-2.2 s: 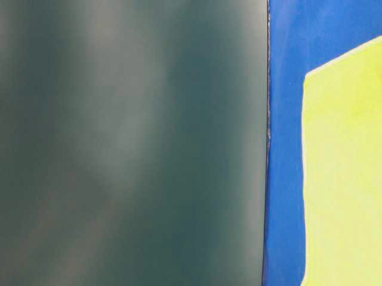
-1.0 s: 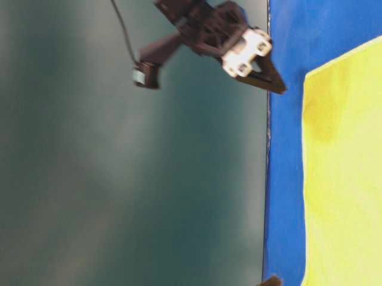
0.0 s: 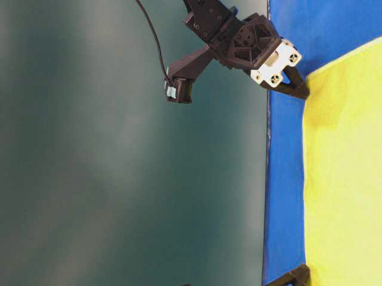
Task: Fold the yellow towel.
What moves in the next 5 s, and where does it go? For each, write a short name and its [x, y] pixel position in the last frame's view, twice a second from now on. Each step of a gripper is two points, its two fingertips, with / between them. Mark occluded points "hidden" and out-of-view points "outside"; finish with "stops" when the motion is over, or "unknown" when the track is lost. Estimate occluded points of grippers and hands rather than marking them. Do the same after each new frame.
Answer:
yellow towel: [345, 169] [334, 172] [335, 171] [351, 162] [367, 149] [367, 151] [367, 153] [368, 154] [368, 160] [368, 164] [360, 160]
left gripper: [309, 270]/[306, 266] [281, 277]/[279, 275] [278, 285]/[275, 283] outside outside outside outside outside outside outside outside
right gripper: [309, 94]/[306, 98] [285, 92]/[283, 95] [284, 90]/[281, 93] [315, 73]/[312, 78] [362, 58]/[357, 64] [351, 64]/[340, 71] [340, 70]/[323, 77] [340, 76]/[334, 81] [361, 68]/[357, 73] [367, 61]/[363, 67] [343, 63]/[340, 68]

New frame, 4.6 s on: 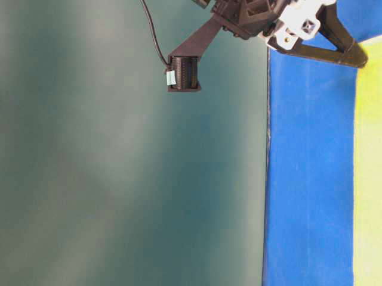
yellow towel: [368, 164] [359, 160] [306, 157] [292, 168] [290, 156] [303, 105] [315, 47] [327, 64] [336, 117] [338, 129] [340, 140]
left gripper: outside outside outside outside [238, 189]/[232, 184] [243, 79]/[235, 72] [263, 20]/[254, 17] [318, 62]/[310, 60] [380, 146]/[370, 142] [378, 181]/[352, 172] [279, 242]/[261, 221]
right gripper: [367, 61]/[364, 66] [337, 63]/[334, 69] [235, 55]/[232, 60] [212, 76]/[209, 80] [190, 114]/[188, 118] [188, 124]/[186, 127] [201, 90]/[198, 94] [221, 107]/[218, 111] [239, 148]/[236, 153] [238, 146]/[234, 150] [197, 110]/[194, 113]

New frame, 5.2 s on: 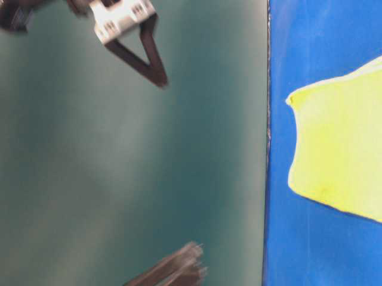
yellow towel: [340, 141] [340, 141] [340, 141] [340, 141] [341, 141] [340, 140] [334, 139] [324, 136] [327, 133] [339, 131] [350, 129]
left gripper: [206, 271]/[200, 247] outside [181, 278]/[174, 277] [234, 217]/[229, 212] [294, 184]/[291, 179] [304, 179]/[302, 176] [289, 177]/[287, 174] [272, 175]/[270, 172] [289, 181]/[284, 177] [328, 193]/[317, 186] [367, 205]/[351, 196]
right gripper: [167, 83]/[163, 86] [156, 29]/[152, 33] [169, 31]/[163, 35] [228, 81]/[223, 84] [293, 103]/[288, 107] [301, 104]/[299, 108] [283, 104]/[280, 107] [264, 98]/[261, 101] [279, 90]/[276, 93] [316, 80]/[312, 85] [352, 71]/[348, 77]

